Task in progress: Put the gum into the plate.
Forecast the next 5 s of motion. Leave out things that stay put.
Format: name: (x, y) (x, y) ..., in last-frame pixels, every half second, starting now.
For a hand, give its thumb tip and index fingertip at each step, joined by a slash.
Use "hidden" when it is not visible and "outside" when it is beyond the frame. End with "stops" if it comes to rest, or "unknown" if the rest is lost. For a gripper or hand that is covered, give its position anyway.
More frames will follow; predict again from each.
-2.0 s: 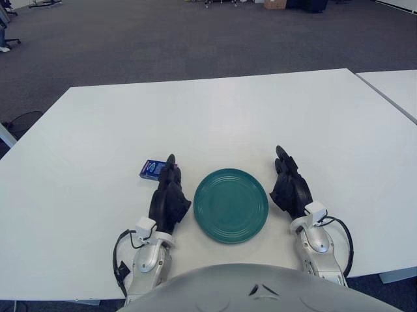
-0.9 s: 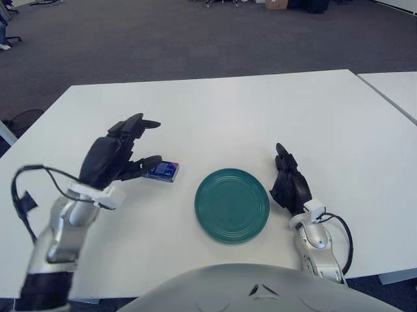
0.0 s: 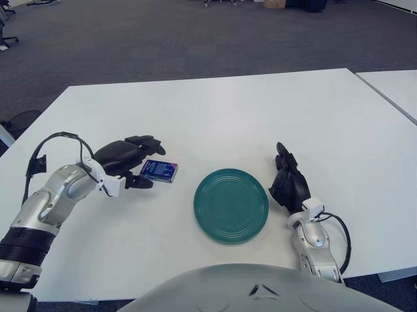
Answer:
blue gum pack: (160, 171) (160, 171) (160, 171) (160, 171) (160, 171) (160, 171) (160, 171) (162, 166) (166, 158) stops
left robot hand: (152, 185)/(164, 153) (153, 191)/(166, 160) (156, 183)/(169, 149) (158, 175)/(167, 142) (157, 177)/(167, 146) (157, 184)/(169, 156) (157, 185)/(170, 157) (160, 179)/(171, 155) (167, 170)/(173, 151) stops

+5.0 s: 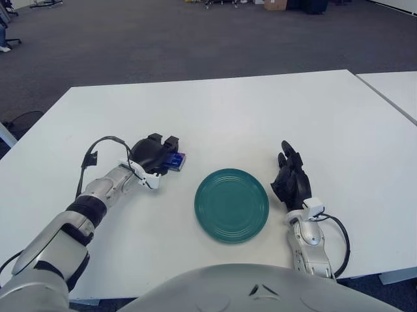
blue gum pack: (167, 161) (168, 143) (175, 127) (196, 154) (210, 178) (225, 201) (223, 208) (227, 208) (236, 210) stops
left robot hand: (166, 172)/(174, 153) (167, 157)/(175, 135) (176, 142)/(185, 117) (194, 168)/(205, 144) (204, 189)/(221, 169) (214, 210)/(236, 193) (212, 215)/(235, 202) (215, 216)/(240, 201) (224, 220)/(246, 196) (226, 217)/(252, 187) (222, 203)/(245, 161)

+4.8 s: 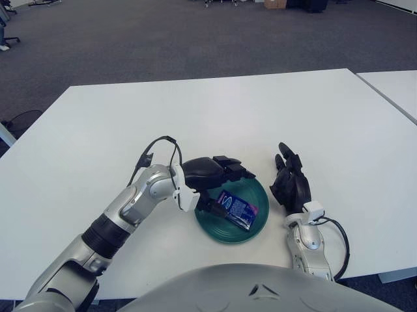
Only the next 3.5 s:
left robot hand: (226, 214)/(255, 177) (217, 185)/(231, 138) (195, 170)/(197, 141) (175, 162)/(167, 146) (170, 178)/(158, 160) (171, 183)/(161, 158) (168, 183)/(161, 154) (168, 182)/(163, 153)

